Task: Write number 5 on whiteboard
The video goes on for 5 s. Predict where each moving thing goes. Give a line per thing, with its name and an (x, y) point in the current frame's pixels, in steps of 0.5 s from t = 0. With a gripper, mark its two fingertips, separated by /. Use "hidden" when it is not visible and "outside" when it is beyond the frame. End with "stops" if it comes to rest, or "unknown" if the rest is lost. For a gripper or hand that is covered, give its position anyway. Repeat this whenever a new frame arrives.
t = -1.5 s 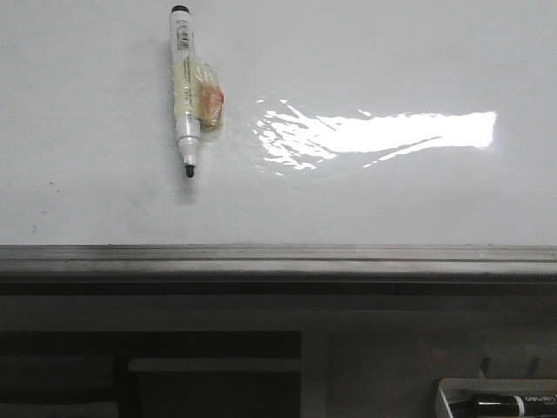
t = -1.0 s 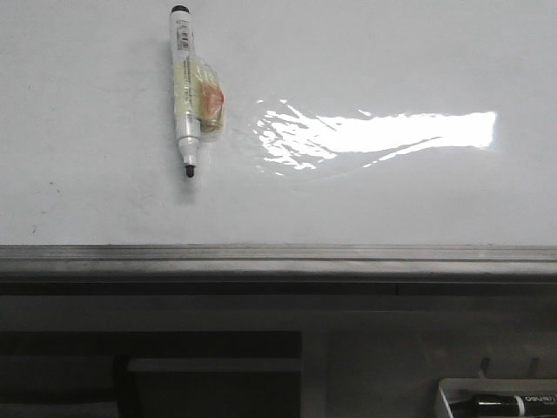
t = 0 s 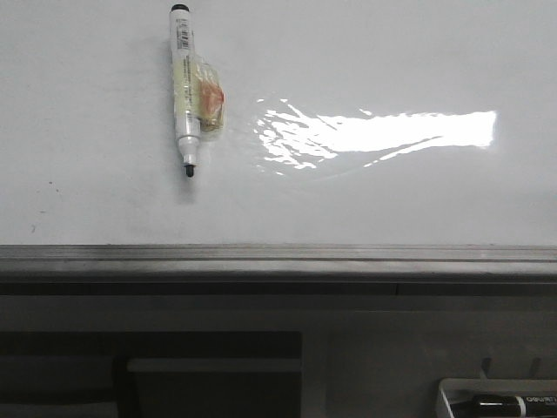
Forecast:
white marker with taped red magnet: (188, 91) (188, 91) (188, 91) (188, 91) (188, 91) (185, 105) (178, 138) (174, 161) (194, 130) (216, 96) (216, 94)
left gripper: outside outside outside (142, 84)/(86, 108) (195, 118)/(136, 137) (196, 149)/(150, 154) (143, 222)/(124, 189) (106, 283)/(106, 215) (142, 275)/(134, 193) (174, 243)/(162, 164) (175, 237)/(163, 159)
right gripper: outside outside outside outside outside outside outside (418, 110)/(472, 102) (263, 165)/(332, 132) (201, 164)/(281, 118) (120, 87)/(232, 53)

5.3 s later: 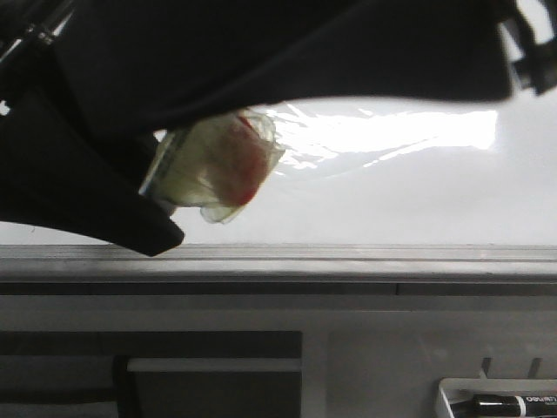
white marker with taped red magnet: (213, 101) (251, 78) (288, 56) (320, 35) (326, 23) (333, 11) (328, 30) (319, 56) (351, 66) (393, 56) (361, 49)
right gripper: (87, 100)/(222, 61) (174, 65)/(269, 39) (261, 30)/(315, 17) (331, 2)/(353, 0) (335, 1)/(356, 0) (339, 0)/(358, 0) (328, 15)/(348, 13) (313, 33)/(336, 30) (341, 37)/(366, 34) (384, 25)/(408, 23) (351, 18)/(375, 15)

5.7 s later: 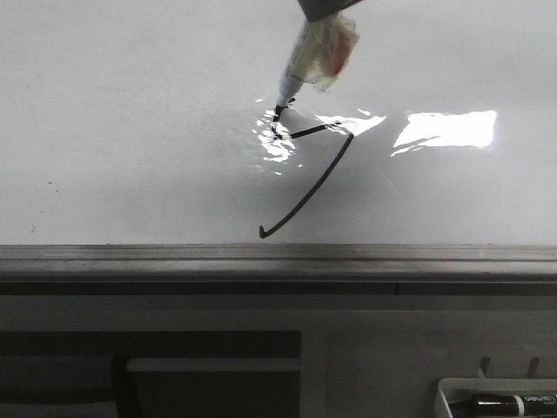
white marker with taped red magnet: (316, 39) (358, 25) (402, 11) hidden (240, 0) (262, 16) (220, 24) (199, 21) (198, 30) (198, 38) (182, 32)
left gripper: outside outside outside outside outside (68, 54)/(114, 8) (119, 73)/(163, 11) (145, 73)/(180, 12) (164, 105)/(179, 34) (184, 137)/(179, 56) (191, 119)/(172, 71)
right gripper: (306, 9)/(330, 4) (355, 5)/(377, 3) (405, 1)/(426, 1) outside outside outside outside outside outside (218, 17)/(257, 0) outside

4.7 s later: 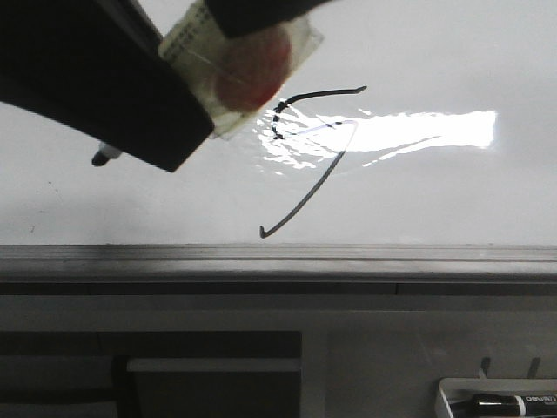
white marker with taped red magnet: (198, 42) (172, 26) (167, 40) (185, 81) (189, 84) (192, 86) stops
left gripper: (191, 150)/(178, 65) (191, 100)/(168, 75) (200, 92)/(168, 99) (216, 129)/(180, 134) (222, 128)/(185, 135) (228, 117)/(180, 132) (238, 83)/(151, 114) outside outside outside outside

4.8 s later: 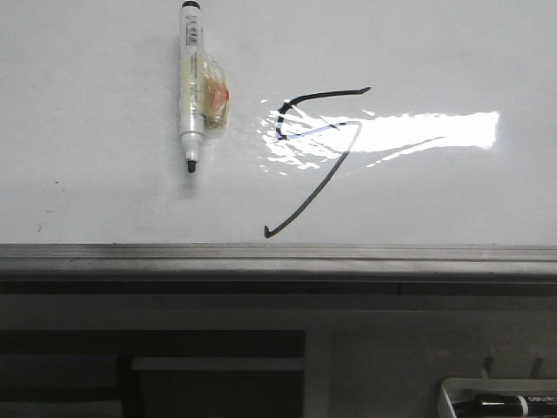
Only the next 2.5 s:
white marker with taped red magnet: (194, 87) (194, 87) (192, 87) (188, 87) (186, 88) (183, 88)

